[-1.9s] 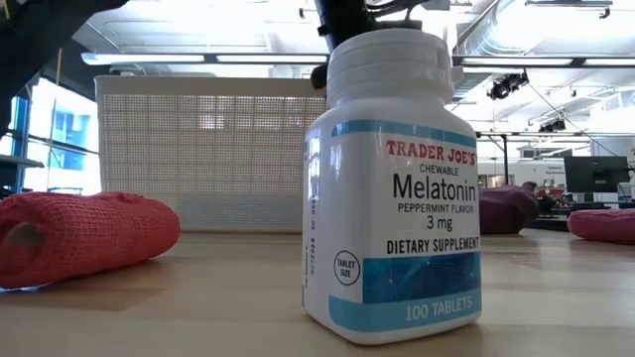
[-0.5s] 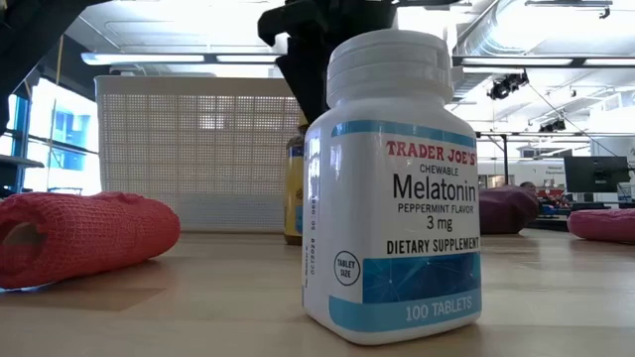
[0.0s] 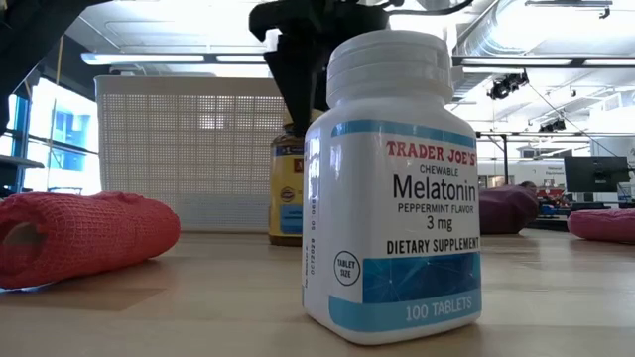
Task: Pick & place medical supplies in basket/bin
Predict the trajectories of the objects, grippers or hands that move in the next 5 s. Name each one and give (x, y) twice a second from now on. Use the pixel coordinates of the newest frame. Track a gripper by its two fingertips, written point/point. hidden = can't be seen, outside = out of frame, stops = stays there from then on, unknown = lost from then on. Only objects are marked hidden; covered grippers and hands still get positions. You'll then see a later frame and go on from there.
yellow supplement bottle: (303, 178) (291, 145) (278, 111) (266, 77) (254, 44) (188, 104) hidden hidden hidden hidden hidden
robot's left gripper: (314, 152)/(297, 144) (304, 108)/(292, 92) (298, 5)/outside outside (247, 21)/(251, 18) (174, 88)/(173, 85) (152, 121)/(150, 118) (152, 132)/(150, 127) (149, 131)/(150, 125) (140, 130)/(141, 123) (167, 94)/(171, 85)

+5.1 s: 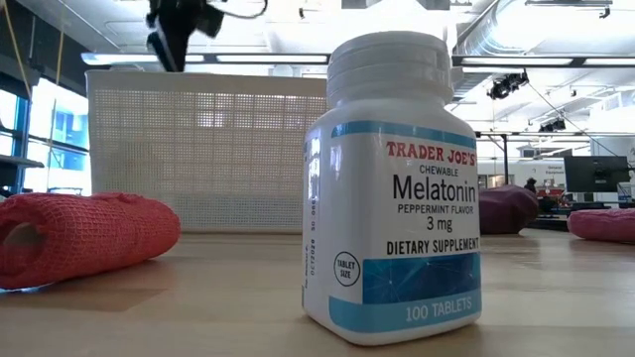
robot's left gripper: (176, 82)/(182, 71) (191, 18)/outside (161, 103)/(148, 98) (172, 118)/(163, 121) (146, 119)/(134, 116) (175, 52)/(177, 33) outside outside outside outside outside

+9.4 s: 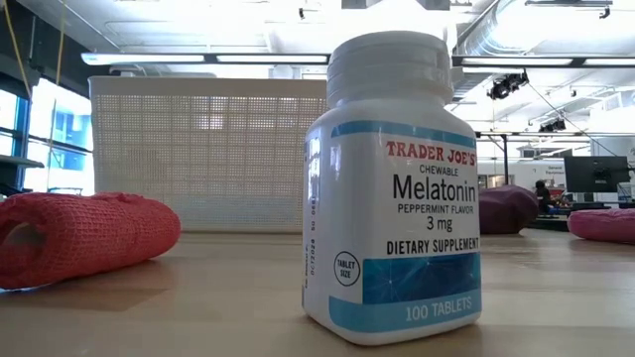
green-labelled bottle with white cap: hidden hidden hidden (289, 7) (230, 78) hidden hidden hidden hidden hidden hidden
robot's left gripper: outside outside outside outside (226, 49)/(235, 44) (174, 134)/(179, 134) (159, 169)/(163, 169) (163, 152)/(170, 151) (215, 91)/(227, 81) outside outside

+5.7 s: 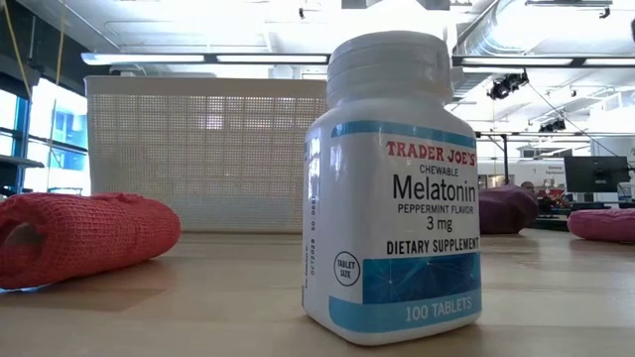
clear antacid bottle with blue lid: hidden hidden hidden hidden (633, 190) (633, 190) (633, 190) (616, 192) (556, 135) hidden hidden
robot's right gripper: outside outside outside outside outside/(612, 93) outside/(602, 120) outside/(604, 179) outside/(588, 180) (606, 155)/(563, 165) outside/(458, 8) outside

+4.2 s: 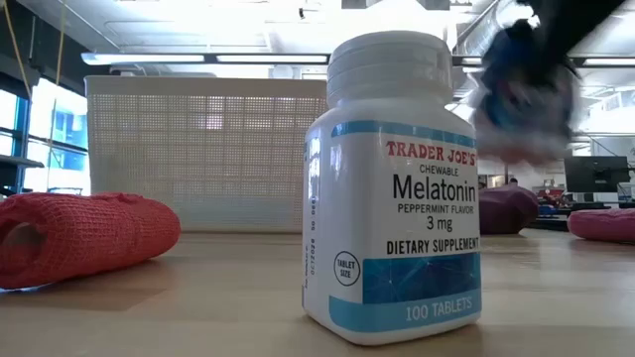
robot's right gripper: (525, 77)/(505, 97) outside outside outside outside outside outside outside outside outside outside

